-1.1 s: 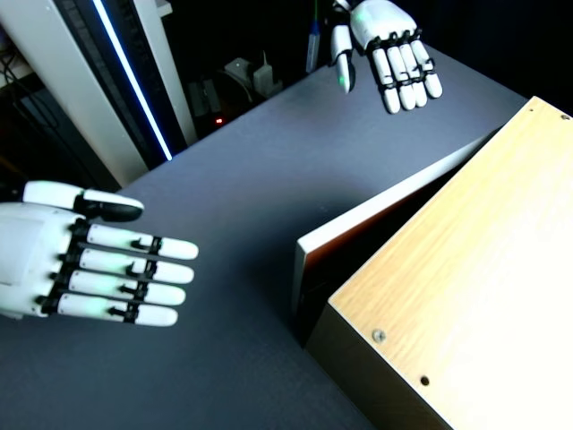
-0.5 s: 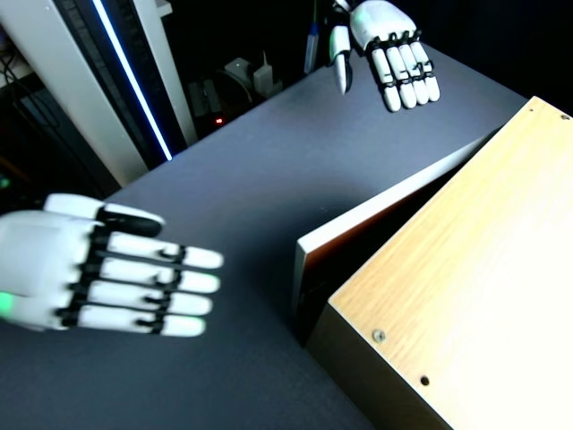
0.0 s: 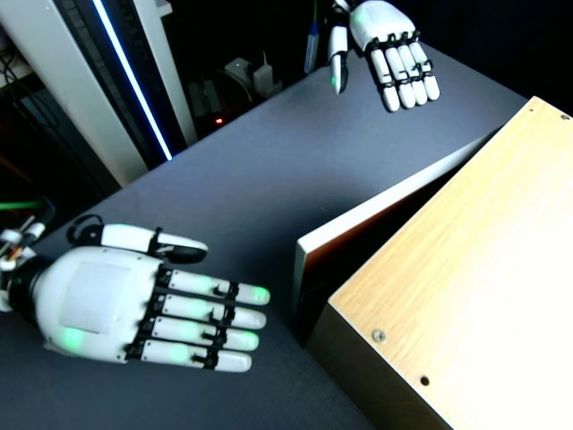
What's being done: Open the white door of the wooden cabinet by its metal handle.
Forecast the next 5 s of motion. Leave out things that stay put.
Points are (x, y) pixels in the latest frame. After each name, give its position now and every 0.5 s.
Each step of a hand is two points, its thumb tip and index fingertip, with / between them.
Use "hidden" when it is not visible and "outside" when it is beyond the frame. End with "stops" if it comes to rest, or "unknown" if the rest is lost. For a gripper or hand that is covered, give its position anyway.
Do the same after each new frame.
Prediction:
white cabinet door with brown inner face: (383, 233) (383, 233) (382, 230) (375, 216) (371, 198) (371, 182) (371, 167) (376, 154) (382, 145) (387, 140) (396, 133)
left robot hand: (207, 250)/(269, 296) (230, 245)/(296, 297) (240, 242)/(309, 294) (243, 221)/(314, 264) (240, 195)/(312, 225) (235, 169)/(306, 188) (230, 144)/(300, 150) (234, 122)/(304, 120) (244, 106)/(315, 100) (253, 95)/(325, 85) (267, 73)/(329, 59)
right robot hand: (338, 93)/(393, 110) (340, 94)/(394, 111) (339, 95)/(391, 113) (339, 94)/(390, 113) (342, 92)/(394, 109) (348, 87)/(401, 101) (355, 83)/(409, 94) (362, 80)/(411, 89) (364, 76)/(411, 87) (361, 72)/(411, 84) (362, 70)/(415, 82)

